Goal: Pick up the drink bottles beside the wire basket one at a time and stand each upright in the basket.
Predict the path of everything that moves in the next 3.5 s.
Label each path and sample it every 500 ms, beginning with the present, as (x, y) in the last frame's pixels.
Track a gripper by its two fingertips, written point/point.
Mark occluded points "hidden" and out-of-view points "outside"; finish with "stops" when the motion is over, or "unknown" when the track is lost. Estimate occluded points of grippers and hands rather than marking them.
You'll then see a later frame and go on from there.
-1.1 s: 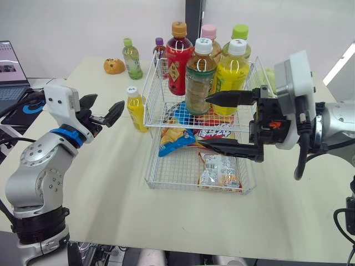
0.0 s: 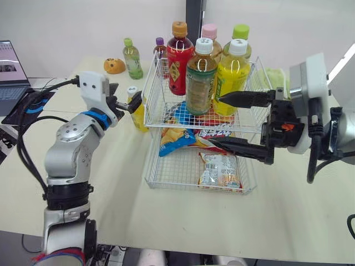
yellow drink bottle with white cap: (138, 110) (138, 110) (134, 102) (123, 70) (149, 65) (170, 70) (173, 74) (173, 75)
left gripper: (118, 84)/(141, 91) (125, 86)/(144, 91) (126, 77)/(141, 81) (111, 37)/(126, 43) (144, 25)/(157, 34) (171, 29)/(183, 39) (173, 33)/(189, 48) (171, 33)/(190, 52)
right gripper: (218, 99)/(207, 139) (218, 98)/(206, 138) (218, 97)/(206, 136) (222, 96)/(209, 133) (225, 94)/(211, 130) (230, 92)/(215, 127) (252, 90)/(237, 124) (267, 90)/(251, 122)

